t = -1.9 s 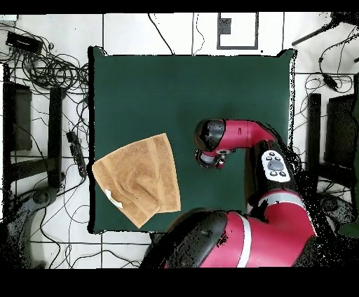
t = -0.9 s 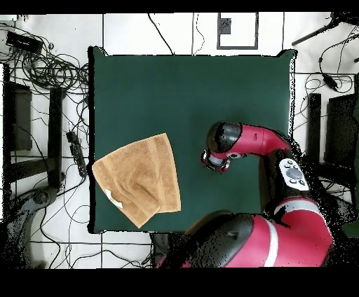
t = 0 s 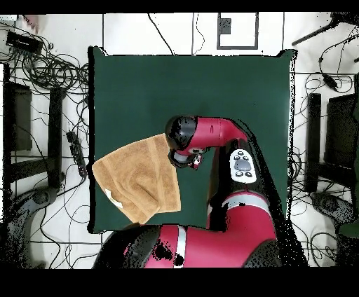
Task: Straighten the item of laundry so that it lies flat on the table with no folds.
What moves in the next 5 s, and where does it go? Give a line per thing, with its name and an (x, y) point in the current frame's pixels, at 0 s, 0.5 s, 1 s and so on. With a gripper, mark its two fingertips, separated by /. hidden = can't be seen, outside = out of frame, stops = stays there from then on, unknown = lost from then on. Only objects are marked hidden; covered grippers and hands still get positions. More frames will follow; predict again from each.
tan towel: (141, 177) (141, 177) (141, 177) (141, 177) (141, 177) (141, 177) (141, 177) (141, 177) (147, 172) (160, 164) (171, 158)
gripper: (184, 164)/(194, 168) (178, 163)/(188, 167) (170, 161)/(180, 165) (162, 162)/(172, 167) (163, 165)/(172, 170) (164, 165)/(173, 169) (165, 164)/(173, 167) (165, 163)/(174, 166) (173, 159)/(182, 162) (189, 151)/(198, 153) (201, 145)/(210, 147)

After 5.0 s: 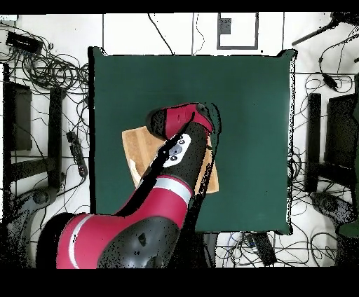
tan towel: (171, 158) (176, 156) (182, 153) (185, 151) (189, 150) stops
gripper: (201, 145)/(210, 147) (206, 142)/(215, 144) (212, 139)/(221, 141) (216, 138)/(225, 139) (222, 135)/(231, 138) (218, 138)/(227, 143) (211, 149)/(219, 155) (203, 157)/(212, 162) (207, 162)/(216, 166) (214, 167)/(224, 171) (216, 172)/(226, 175)

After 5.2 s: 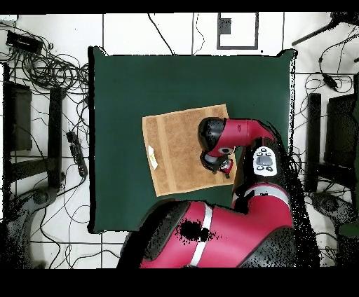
gripper: (217, 172)/(226, 175) (217, 171)/(227, 175) (217, 171)/(227, 174) (217, 171)/(227, 173) (218, 171)/(228, 173) (217, 172)/(226, 175) (212, 173)/(221, 178) (210, 172)/(219, 178) (211, 174)/(221, 178) (213, 173)/(223, 175) (214, 173)/(224, 175)

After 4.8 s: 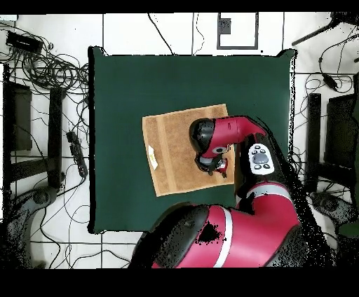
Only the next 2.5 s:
gripper: (213, 173)/(223, 175) (217, 173)/(227, 174) (223, 171)/(233, 172) (225, 178)/(236, 181) (220, 183)/(231, 187) (218, 161)/(228, 165)

